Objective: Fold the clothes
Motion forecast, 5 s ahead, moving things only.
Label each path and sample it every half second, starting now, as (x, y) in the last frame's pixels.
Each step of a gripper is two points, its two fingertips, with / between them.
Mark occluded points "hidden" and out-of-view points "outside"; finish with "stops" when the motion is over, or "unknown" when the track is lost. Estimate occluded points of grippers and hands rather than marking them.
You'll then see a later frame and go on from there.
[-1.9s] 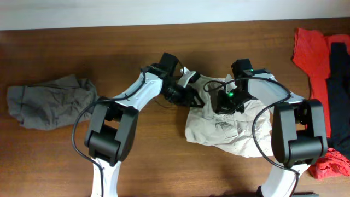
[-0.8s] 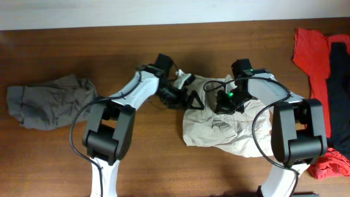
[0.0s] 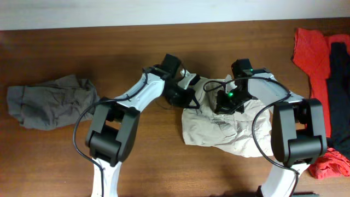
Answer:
beige shorts: (227, 117) (198, 107) (193, 108) (189, 107) (185, 105) (180, 104) (188, 104) (195, 104) (201, 103) (205, 101) (205, 100)
robot's left gripper: (198, 107)/(198, 107) (158, 97)/(160, 96) (173, 99)/(175, 100) (169, 99)/(172, 100) (172, 94)/(175, 94) (176, 94)/(178, 95) (185, 94)/(187, 94) (186, 92)/(189, 93) (200, 92)/(202, 93) (217, 97)/(219, 98) (212, 94)/(228, 101)
robot's right gripper: (216, 113)/(216, 113) (211, 117)/(211, 117) (211, 116)/(211, 116) (202, 105)/(203, 105) (173, 105)/(173, 105) (173, 110)/(173, 110) (204, 102)/(204, 102) (228, 100)/(228, 100) (221, 106)/(222, 106) (220, 107)/(220, 107) (221, 110)/(221, 110)

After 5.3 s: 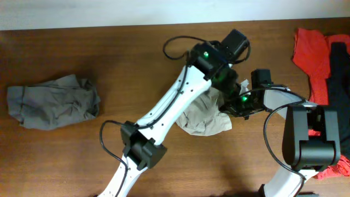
beige shorts: (203, 101) (203, 100) (212, 104) (212, 105) (212, 106) (213, 108) (213, 112) (212, 111) (212, 112) (211, 111) (206, 107)
robot's left gripper: (208, 75)/(227, 85) (187, 91)/(187, 91) (214, 118)/(214, 118) (212, 112)/(212, 112) (211, 72)/(215, 73) (204, 79)/(208, 80) (195, 76)/(198, 77) (181, 58)/(190, 60) (213, 92)/(213, 92) (212, 98)/(212, 98) (200, 83)/(204, 85)
robot's right gripper: (221, 111)/(221, 111) (222, 112)/(222, 112) (225, 114)/(225, 114) (238, 105)/(238, 105) (223, 108)/(223, 108) (214, 129)/(214, 129) (216, 143)/(216, 143) (220, 130)/(220, 130) (217, 131)/(217, 131) (223, 159)/(223, 159) (209, 123)/(209, 123)

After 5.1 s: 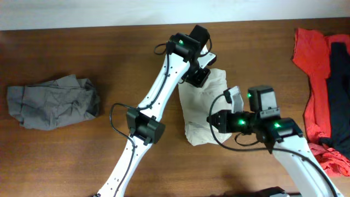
beige shorts: (205, 106) (204, 107) (204, 109) (204, 108) (204, 108) (204, 108) (205, 109) (208, 109) (208, 109) (208, 110) (194, 103)
robot's left gripper: (199, 84)/(204, 86) (197, 84)/(198, 85) (180, 66)/(187, 70) (134, 34)/(150, 41) (93, 77)/(115, 79) (161, 99)/(175, 98) (181, 109)/(195, 107) (191, 113)/(200, 113) (191, 113)/(200, 113) (194, 112)/(197, 112) (189, 108)/(190, 108)
robot's right gripper: (208, 120)/(208, 120) (195, 141)/(195, 141) (196, 142)/(196, 142) (207, 133)/(208, 132) (215, 123)/(224, 122) (218, 115)/(235, 120) (223, 106)/(241, 110) (222, 103)/(239, 107) (214, 105)/(225, 107) (218, 109)/(219, 109) (209, 104)/(210, 104)

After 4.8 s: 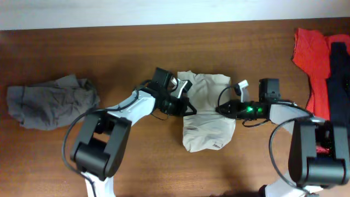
beige shorts: (207, 111) (176, 92) (143, 83) (109, 92) (154, 91) (190, 89) (217, 95) (260, 69) (215, 88) (187, 99) (186, 99)
robot's left gripper: (195, 112)/(195, 112) (167, 96)/(169, 96) (135, 89)/(136, 89) (114, 96)/(115, 96) (155, 89)/(156, 90) (185, 90)/(186, 91) (166, 97)/(187, 105) (128, 71)/(152, 75) (122, 72)/(146, 75) (108, 69)/(135, 73) (109, 70)/(135, 73)
robot's right gripper: (217, 110)/(218, 110) (184, 90)/(184, 90) (150, 80)/(151, 80) (123, 90)/(124, 89) (164, 88)/(165, 88) (199, 86)/(201, 86) (230, 93)/(232, 93) (283, 55)/(285, 55) (178, 93)/(194, 86) (187, 91)/(213, 84) (196, 105)/(209, 105)

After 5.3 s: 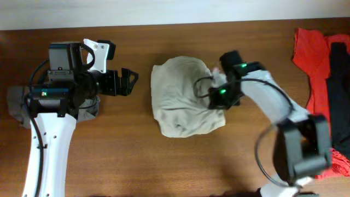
beige shorts: (186, 99) (285, 79) (269, 99) (259, 105) (259, 105) (258, 105) (258, 105) (258, 105) (248, 100) (227, 91) (224, 91)
robot's left gripper: (110, 72)/(136, 75) (111, 72)/(137, 75) (110, 73)/(136, 76) (109, 73)/(135, 77) (186, 84)/(204, 97) (203, 80)/(219, 94) (195, 74)/(211, 87) (196, 64)/(206, 77) (197, 73)/(197, 73) (148, 48)/(167, 58) (180, 76)/(199, 84)
robot's right gripper: (214, 106)/(215, 106) (332, 32)/(333, 33) (159, 101)/(172, 95) (186, 92)/(203, 86) (244, 74)/(270, 76) (263, 97)/(291, 99) (263, 108)/(291, 110) (264, 109)/(293, 110) (265, 112)/(294, 113) stops

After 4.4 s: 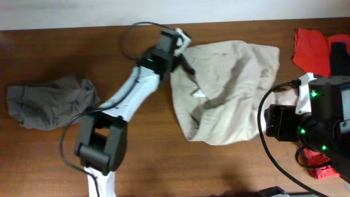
beige shorts: (227, 91) (225, 91) (223, 91) (223, 91) (221, 91) (211, 92) (202, 93) (196, 94) stops
robot's left gripper: (162, 46)/(174, 54) (173, 72)/(192, 80) (183, 89)/(205, 90) (196, 82)/(197, 82) (188, 74)/(188, 74) (133, 68)/(143, 68) (126, 74)/(145, 72) (137, 78)/(153, 77) stops
robot's right gripper: (265, 113)/(294, 114) (264, 113)/(295, 115) (263, 112)/(294, 114) (264, 112)/(294, 114) (267, 113)/(298, 114) (267, 113)/(299, 115) (260, 109)/(296, 111) (210, 130)/(236, 122) (191, 152)/(212, 140) (202, 145)/(211, 142) (183, 150)/(201, 141)

